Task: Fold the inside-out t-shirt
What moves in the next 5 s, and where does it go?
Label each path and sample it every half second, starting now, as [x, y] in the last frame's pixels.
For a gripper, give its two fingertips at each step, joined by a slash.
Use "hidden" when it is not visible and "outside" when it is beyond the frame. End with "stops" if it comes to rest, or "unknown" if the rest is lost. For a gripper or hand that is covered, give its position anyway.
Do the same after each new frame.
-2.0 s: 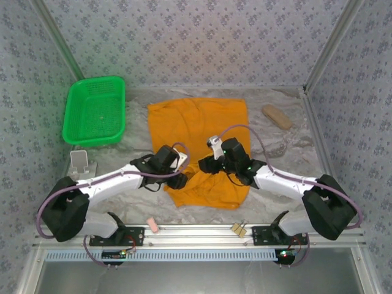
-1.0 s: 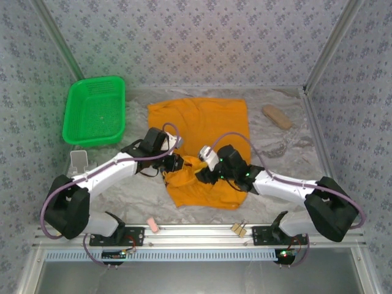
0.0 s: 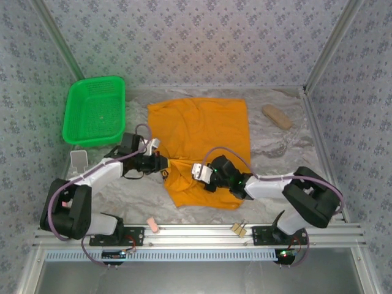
robot's left gripper: [171, 166]/[171, 166] [161, 172]/[166, 169] [160, 167]/[162, 166] [161, 162]/[166, 161] [169, 176]/[176, 176] [173, 164]/[173, 164] [166, 158]/[168, 157] [157, 167]/[166, 165] [157, 171]/[165, 169] [164, 165]/[164, 165] [158, 162]/[162, 161]
robot's right gripper: [196, 176]/[196, 176] [177, 185]/[177, 175] [178, 186]/[178, 185] [180, 189]/[179, 189] [186, 188]/[186, 187] [187, 186]/[187, 186] [180, 209]/[179, 209] [178, 187]/[177, 179] [176, 190]/[175, 189] [177, 187]/[176, 187] [172, 214]/[170, 212]

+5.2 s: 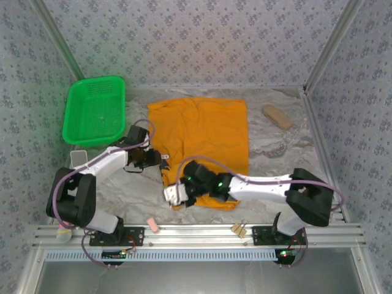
robot's left gripper: [152, 163]/[159, 161] [158, 172]/[165, 170] [166, 172]/[166, 172] [155, 165]/[165, 165] [154, 173]/[162, 171] [155, 172]/[163, 171] [154, 176]/[161, 174] [156, 176]/[162, 175] [158, 175]/[162, 174] [156, 171]/[163, 169] [167, 163]/[176, 164]
robot's right gripper: [169, 201]/[167, 194] [171, 192]/[171, 183] [186, 188]/[186, 188] [176, 193]/[176, 183] [175, 190]/[175, 190] [173, 196]/[173, 192] [174, 185]/[176, 178] [171, 188]/[171, 188] [163, 187]/[163, 187] [176, 173]/[178, 166] [218, 143]/[238, 137]

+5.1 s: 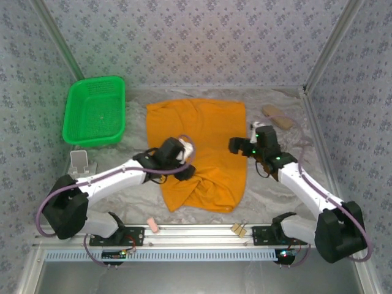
orange t-shirt: [198, 152] [198, 151] [197, 144] [197, 136] [197, 128] [199, 118] [209, 104] [199, 94] [189, 84] [188, 97] [194, 127]
robot's left gripper: [183, 165]/[192, 170] [230, 197]/[229, 210] [234, 197]/[234, 197] [221, 123]/[222, 123] [220, 120]/[220, 120] [186, 69]/[187, 69] [163, 63]/[163, 63] [156, 54]/[156, 54] [150, 24]/[150, 24] [139, 164]/[149, 155] [146, 155]/[160, 148]
robot's right gripper: [232, 142]/[252, 144] [259, 144]/[275, 158] [262, 149]/[276, 163] [241, 158]/[256, 166] [203, 171]/[212, 167] [233, 103]/[234, 103] [244, 83]/[244, 83] [230, 55]/[231, 54] [233, 22]/[233, 21] [214, 174]/[218, 162] [194, 150]/[205, 144]

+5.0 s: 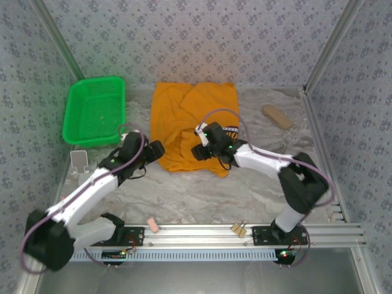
orange t-shirt: [194, 127] [195, 135] [197, 149] stops
robot's left gripper: [145, 155]/[160, 148] [159, 150]/[172, 145] [169, 161]/[180, 160] [174, 160]/[174, 160] [177, 161]/[177, 161] [178, 156]/[178, 156] [170, 158]/[170, 158] [171, 158]/[179, 157] [171, 156]/[180, 155] [179, 157]/[188, 158] [182, 163]/[191, 164]
robot's right gripper: [195, 151]/[205, 144] [192, 166]/[193, 166] [195, 166]/[206, 165] [200, 162]/[200, 162] [203, 159]/[210, 158] [192, 164]/[196, 161] [212, 147]/[212, 147] [203, 152]/[210, 149] [197, 158]/[197, 158] [218, 163]/[224, 161] [202, 145]/[210, 143]

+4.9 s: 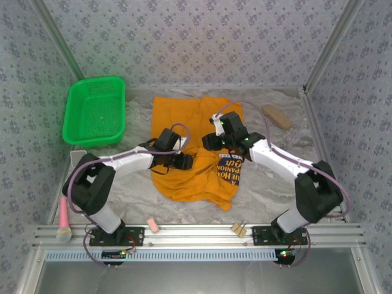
robot's left gripper: [183, 163]/[191, 164] [176, 160]/[185, 160] [179, 158]/[186, 157] [190, 158]/[196, 158] [192, 154]/[192, 154] [174, 161]/[180, 159] [186, 161]/[192, 162] [199, 155]/[199, 155] [197, 148]/[197, 148] [178, 154]/[184, 152] [190, 164]/[198, 166]
robot's right gripper: [204, 141]/[213, 138] [198, 150]/[198, 150] [207, 178]/[208, 177] [207, 161]/[214, 154] [206, 159]/[206, 159] [203, 185]/[204, 181] [219, 155]/[221, 153] [218, 160]/[222, 154] [210, 166]/[212, 158] [207, 168]/[207, 168] [211, 166]/[212, 160]

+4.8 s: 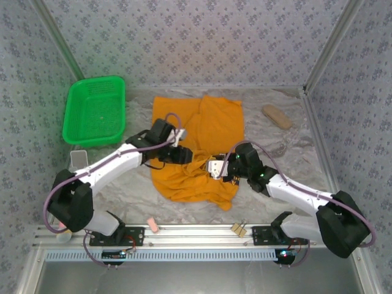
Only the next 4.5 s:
robot's left gripper: [184, 158]/[191, 158] [185, 166]/[194, 168] [186, 167]/[192, 168] [174, 141]/[174, 141] [158, 151]/[159, 149] [149, 159]/[157, 155] [193, 181]/[198, 192] [190, 180]/[194, 191] [188, 184]/[188, 187] [202, 179]/[204, 190]
robot's right gripper: [209, 167]/[210, 161] [214, 161]/[215, 155] [210, 162]/[211, 158] [199, 171]/[199, 171] [184, 198]/[184, 198] [192, 158]/[195, 150] [239, 134]/[249, 133] [243, 146]/[252, 144] [244, 146]/[253, 144] [245, 151]/[254, 151]

